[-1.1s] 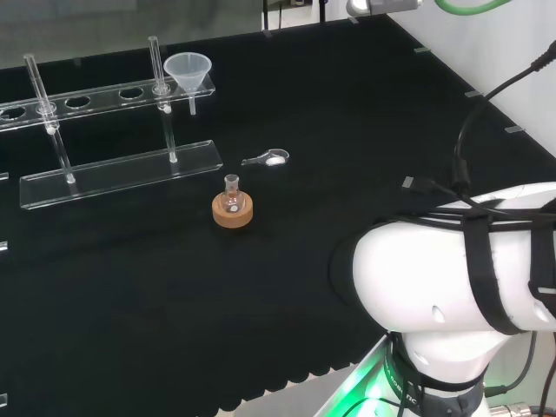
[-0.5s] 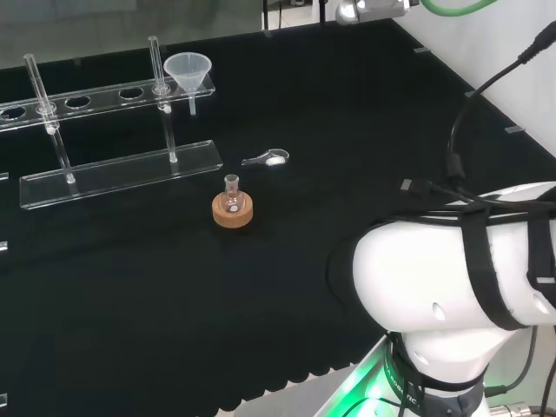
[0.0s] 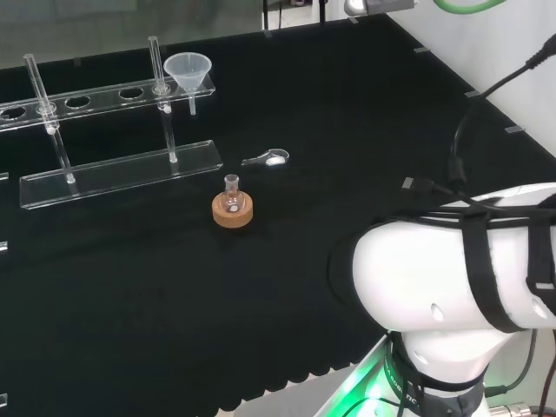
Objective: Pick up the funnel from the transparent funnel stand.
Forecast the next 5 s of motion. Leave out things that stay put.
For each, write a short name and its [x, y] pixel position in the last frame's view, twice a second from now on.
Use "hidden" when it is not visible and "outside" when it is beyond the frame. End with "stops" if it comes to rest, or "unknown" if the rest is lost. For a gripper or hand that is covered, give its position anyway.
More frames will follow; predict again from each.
robot's hand: outside outside outside [214, 2] [188, 16] [179, 30] [178, 48] [174, 57] [169, 64] [173, 68] [179, 71]

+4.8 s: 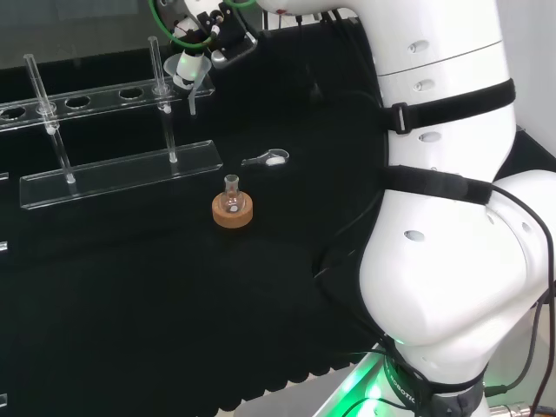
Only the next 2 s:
translucent plastic funnel: [189, 74] [189, 75] [187, 72] [182, 51] [173, 19]
robot's hand: [177, 71] [189, 72] [194, 76] [193, 57] [176, 23]

